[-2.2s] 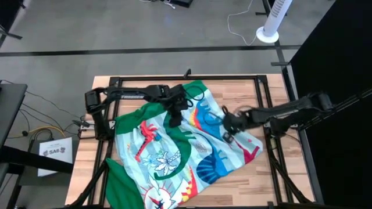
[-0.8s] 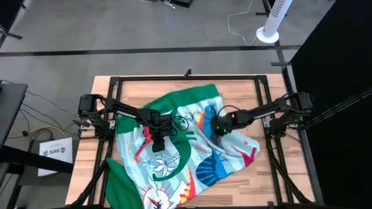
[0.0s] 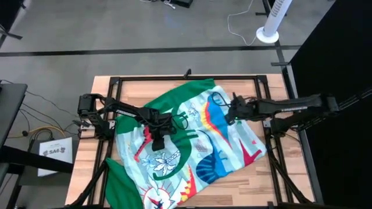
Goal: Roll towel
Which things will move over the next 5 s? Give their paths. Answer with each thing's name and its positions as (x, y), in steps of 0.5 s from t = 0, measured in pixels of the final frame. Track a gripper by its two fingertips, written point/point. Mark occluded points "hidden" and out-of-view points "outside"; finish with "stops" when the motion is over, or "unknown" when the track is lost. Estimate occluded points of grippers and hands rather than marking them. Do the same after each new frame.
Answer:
left gripper: (160, 141)/(164, 141) (160, 141)/(164, 141) (161, 141)/(165, 141) (161, 140)/(165, 140) (161, 140)/(165, 140) (161, 140)/(165, 140) (160, 140)/(164, 140) (159, 141)/(163, 141) (159, 140)/(165, 140) (164, 135)/(174, 133) (174, 123)/(182, 121)
right gripper: (225, 118)/(231, 122) (215, 141)/(220, 142) (214, 142)/(219, 144) (220, 129)/(227, 132) (221, 147)/(230, 152) (218, 147)/(222, 150) (218, 145)/(221, 147) (222, 140)/(225, 142) (228, 148)/(232, 150) (234, 173)/(239, 176) (225, 150)/(232, 154)

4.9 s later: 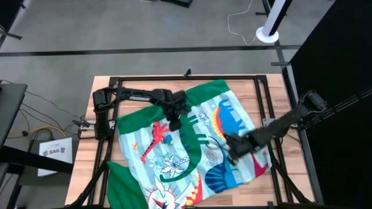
left gripper: (173, 124)/(183, 121) (175, 121)/(179, 120) (154, 128)/(165, 126) (143, 130)/(153, 128) (148, 128)/(160, 127) (145, 148)/(152, 148) (138, 156)/(144, 157) (135, 152)/(143, 153) (148, 145)/(156, 144) (148, 142)/(154, 139) (145, 144)/(150, 141)
right gripper: (227, 157)/(235, 162) (216, 121)/(220, 124) (226, 114)/(230, 116) (228, 123)/(232, 126) (232, 137)/(240, 141) (238, 161)/(244, 164) (233, 165)/(240, 168) (224, 144)/(233, 148) (223, 99)/(231, 103) (224, 97)/(229, 99) (228, 92)/(232, 94)

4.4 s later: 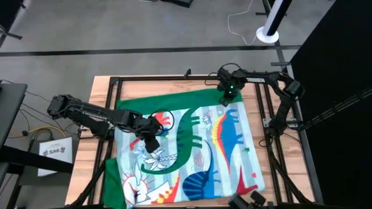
left gripper: (149, 142)/(155, 139) (146, 143)/(151, 141) (142, 145)/(147, 142) (137, 144)/(141, 142) (138, 137)/(145, 132) (128, 146)/(137, 140) (119, 154)/(128, 149) (117, 156)/(125, 153) (114, 158)/(123, 157) (117, 159)/(121, 158) (121, 159)/(125, 159)
right gripper: (224, 98)/(228, 100) (227, 93)/(232, 95) (231, 89)/(235, 91) (231, 90)/(235, 92) (226, 112)/(234, 116) (222, 129)/(231, 133) (220, 141)/(230, 144) (222, 149)/(231, 149) (224, 157)/(233, 153) stops

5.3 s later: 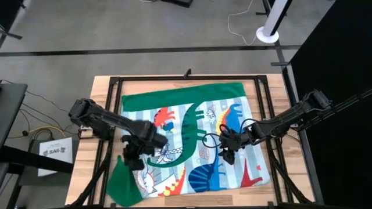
left gripper: (124, 159)/(128, 159) (112, 162)/(116, 162) (100, 164)/(103, 165) (91, 167)/(95, 168) (87, 169)/(91, 170) (90, 168)/(93, 169) (92, 166)/(95, 167) (108, 160)/(112, 161) (127, 152)/(132, 152) (141, 146)/(148, 145) (137, 148)/(148, 145)
right gripper: (223, 156)/(233, 153) (197, 168)/(206, 164) (171, 180)/(179, 175) (160, 186)/(166, 181) (157, 188)/(164, 184) (156, 192)/(162, 188) (154, 195)/(160, 192) (157, 192)/(164, 188) (162, 187)/(170, 183) (165, 183)/(174, 178) (166, 181)/(176, 177)

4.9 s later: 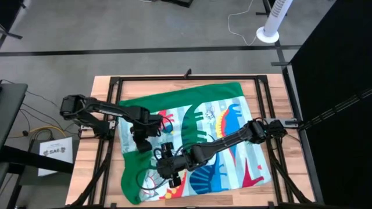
left gripper: (138, 146)/(149, 143) (133, 156)/(144, 152) (129, 167)/(139, 160) (126, 172)/(136, 164) (125, 174)/(135, 166) (125, 175)/(135, 166) (126, 174)/(134, 167) (129, 172)/(133, 169) (129, 173)/(133, 170) (119, 175)/(123, 172) (103, 174)/(107, 171)
right gripper: (167, 182)/(176, 177) (165, 179)/(174, 175) (163, 177)/(172, 173) (163, 177)/(172, 174) (164, 180)/(174, 176) (164, 180)/(173, 176) (162, 176)/(171, 172) (160, 173)/(170, 170) (160, 172)/(169, 169) (160, 180)/(169, 176) (158, 189)/(166, 185)

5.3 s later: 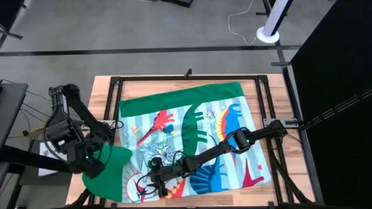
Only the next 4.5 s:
left gripper: (94, 172)/(97, 170) (97, 181)/(101, 178) (87, 190)/(91, 187) (87, 197)/(90, 194) (89, 197)/(93, 195) (92, 196)/(96, 193) (94, 193)/(98, 190) (108, 184)/(111, 181) (128, 178)/(131, 175) (130, 177)/(137, 171)
right gripper: (156, 189)/(164, 185) (155, 187)/(163, 183) (155, 184)/(164, 180) (150, 171)/(159, 168) (150, 162)/(159, 159) (149, 152)/(158, 150) (148, 144)/(157, 143) (149, 144)/(159, 143) (157, 158)/(166, 156) (167, 170)/(176, 165)

